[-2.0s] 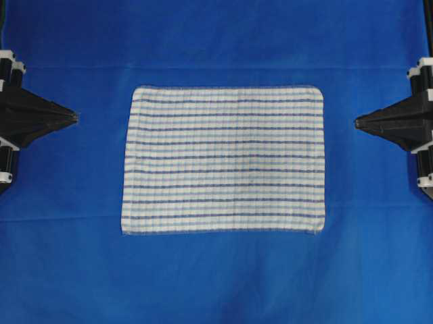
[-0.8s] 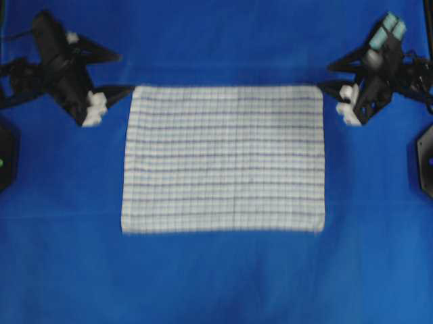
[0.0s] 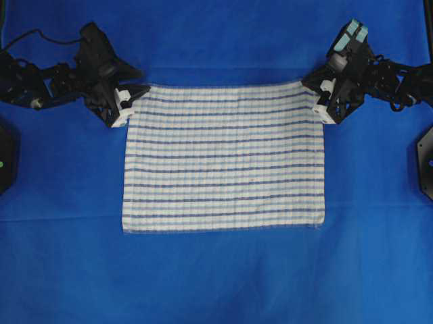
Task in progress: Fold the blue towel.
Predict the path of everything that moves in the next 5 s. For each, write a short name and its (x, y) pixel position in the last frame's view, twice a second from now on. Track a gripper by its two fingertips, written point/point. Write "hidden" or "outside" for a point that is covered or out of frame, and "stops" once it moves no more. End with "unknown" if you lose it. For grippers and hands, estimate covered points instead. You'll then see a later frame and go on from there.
blue striped towel: (224, 158) (224, 157) (224, 167) (225, 178) (224, 183) (224, 187) (224, 191) stops
robot's left gripper: (140, 77)/(146, 91) (143, 86)/(144, 89) (144, 93)/(145, 97) (137, 142)/(137, 146) (137, 200)/(136, 204) (130, 208)/(129, 212) (132, 200)/(128, 221) (136, 159)/(135, 189) (136, 146)/(138, 174) (136, 147)/(138, 171) (135, 160)/(136, 164)
robot's right gripper: (307, 87)/(313, 78) (312, 89)/(318, 80) (318, 98)/(324, 87) (322, 141)/(325, 130) (323, 186)/(325, 174) (313, 202)/(315, 191) (310, 214)/(314, 193) (309, 189)/(318, 155) (309, 165)/(322, 133) (310, 166)/(322, 137) (314, 173)/(317, 162)

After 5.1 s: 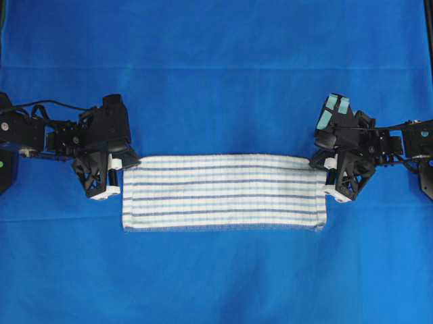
blue striped towel: (224, 192) (227, 172) (231, 152) (243, 141) (256, 131) (264, 134) (311, 138) (287, 150) (269, 150) (254, 151) (246, 153)
robot's left gripper: (135, 160)/(135, 163) (136, 151)/(137, 154) (131, 144)/(131, 148) (167, 185)/(166, 188) (234, 222)/(233, 226) (268, 229)/(267, 233) (325, 241)/(324, 245) (278, 239)/(277, 242) (238, 239)/(238, 243) (233, 238)/(233, 242) (217, 224)/(212, 257)
robot's right gripper: (314, 172)/(317, 160) (320, 154)/(324, 142) (327, 142)/(331, 129) (309, 84)/(316, 72) (277, 39)/(284, 27) (265, 31)/(273, 19) (314, 42)/(322, 30) (267, 49)/(273, 37) (234, 49)/(240, 38) (234, 50)/(240, 38) (234, 53)/(249, 23)

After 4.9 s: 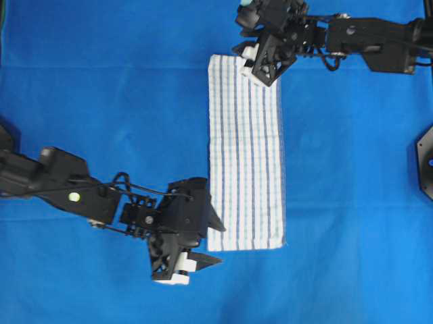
blue striped towel: (246, 153) (246, 153) (246, 153) (246, 153) (246, 153) (246, 153) (246, 153) (246, 151) (245, 135) (244, 130) (243, 156)
robot's left gripper: (226, 230)/(221, 264) (182, 173)/(177, 208) (127, 126)/(122, 165) (131, 119)/(128, 157) (175, 51)/(188, 94) (207, 45)/(224, 79) (210, 50)/(221, 70) (216, 61)/(218, 65) (221, 39)/(223, 42) (221, 39)/(223, 43) (223, 100)/(224, 105)
robot's right gripper: (229, 56)/(245, 26) (268, 69)/(283, 36) (322, 134)/(324, 96) (318, 128)/(321, 91) (302, 72)/(320, 38) (274, 72)/(293, 44) (269, 72)/(285, 49) (273, 72)/(280, 62) (281, 52)/(288, 42) (281, 49)/(289, 38) (278, 105)/(283, 92)

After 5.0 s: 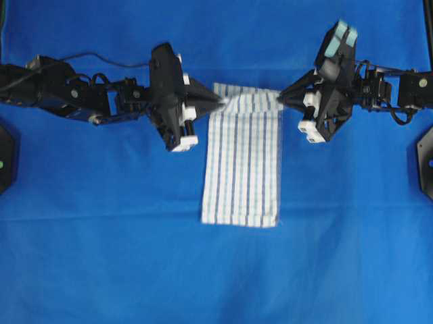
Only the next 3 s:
blue striped towel: (243, 156) (242, 171) (242, 176) stops
robot's left gripper: (223, 101)/(224, 105) (210, 163)/(210, 168) (207, 186)/(207, 190) (207, 188)/(207, 192) (204, 167)/(201, 209) (146, 143)/(138, 192) (72, 116)/(63, 169)
robot's right gripper: (278, 105)/(283, 93) (277, 175)/(279, 160) (280, 195)/(282, 180) (276, 203)/(278, 186) (270, 217)/(273, 180) (319, 195)/(316, 150) (380, 164)/(376, 116)

